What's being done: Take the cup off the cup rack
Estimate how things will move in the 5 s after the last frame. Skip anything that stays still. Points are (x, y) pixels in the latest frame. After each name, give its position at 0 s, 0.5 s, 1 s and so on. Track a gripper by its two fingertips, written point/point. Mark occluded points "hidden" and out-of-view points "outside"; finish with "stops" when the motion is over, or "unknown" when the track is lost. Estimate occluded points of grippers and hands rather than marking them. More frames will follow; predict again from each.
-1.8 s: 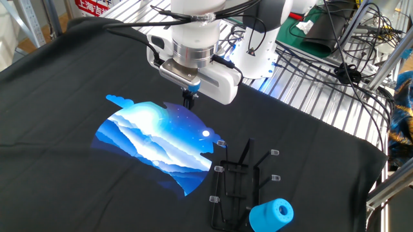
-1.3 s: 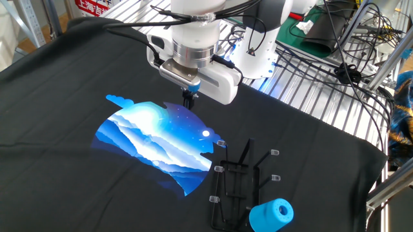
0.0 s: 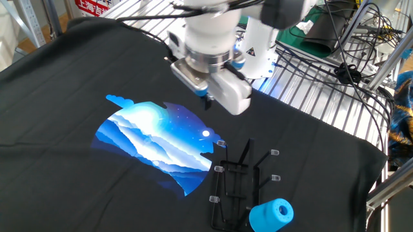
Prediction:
gripper: (205, 107)/(205, 107) (212, 106)/(212, 106) (211, 107)/(211, 107) (212, 107)/(212, 107) (212, 107)/(212, 107) (213, 107)/(213, 107) (222, 112)/(222, 112) (241, 127)/(241, 127) (254, 142)/(254, 142) (254, 149)/(254, 149) (254, 149)/(254, 149)

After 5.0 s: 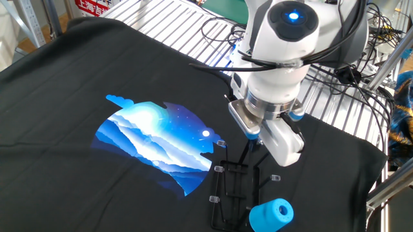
gripper: (254, 149)/(254, 149) (254, 148)/(254, 148) (255, 148)/(255, 148) (257, 151)/(257, 151) (266, 169)/(266, 169) (269, 181)/(269, 181) (271, 187)/(271, 187) stops

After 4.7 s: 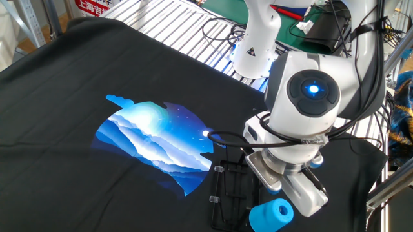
gripper: (271, 188)/(271, 188) (271, 188)/(271, 188) (271, 188)/(271, 188) (271, 188)/(271, 188) (262, 174)/(282, 204) (266, 175)/(284, 207) (272, 179)/(289, 212) (276, 188)/(293, 222) (276, 192)/(292, 226) (274, 193)/(290, 227) (271, 194)/(287, 228)

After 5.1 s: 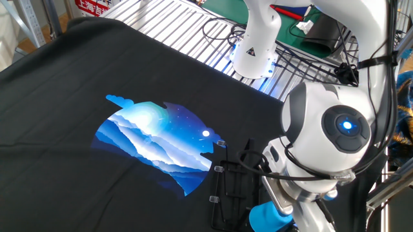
blue plastic cup: (271, 216) (271, 216) (271, 216) (270, 216) (270, 217) (269, 216) (269, 215) (270, 209) (270, 204) (269, 201) (268, 198)
gripper: (269, 194)/(286, 228) (270, 195)/(287, 228) (271, 197)/(287, 230) (271, 197)/(287, 230) (271, 197)/(287, 230) (271, 197)/(287, 230) (273, 200)/(283, 221) (273, 191)/(284, 213) (272, 186)/(284, 207) (270, 181)/(281, 201) (271, 179)/(284, 199)

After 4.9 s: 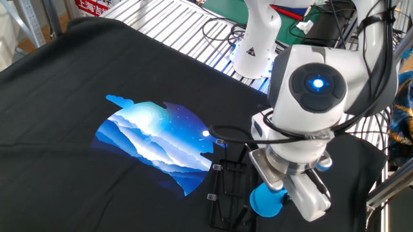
blue plastic cup: (268, 198) (267, 198) (267, 198) (267, 198) (274, 182) (260, 170) (236, 163) (224, 157) (217, 154) (217, 153) (210, 149)
gripper: (270, 180)/(283, 200) (271, 180)/(282, 200) (269, 181)/(280, 201) (272, 178)/(282, 198) (278, 166)/(289, 187) (258, 149)/(271, 169) (227, 142)/(242, 160) (217, 138)/(232, 155) (216, 135)/(231, 152) (218, 134)/(229, 153) (208, 129)/(220, 147)

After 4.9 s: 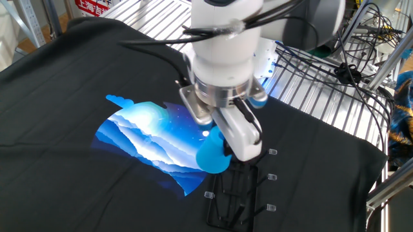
blue plastic cup: (215, 151) (191, 141) (182, 142) (175, 147) (177, 159) (180, 174) (177, 180) (175, 181) (176, 184) stops
gripper: (215, 132)/(227, 151) (191, 124)/(205, 140) (170, 122)/(185, 136) (170, 130)/(185, 143) (177, 145)/(191, 158) (180, 157)/(193, 170) (177, 162)/(191, 175) (173, 165)/(187, 178) (173, 166)/(187, 178) (173, 166)/(187, 178) (170, 160)/(192, 181)

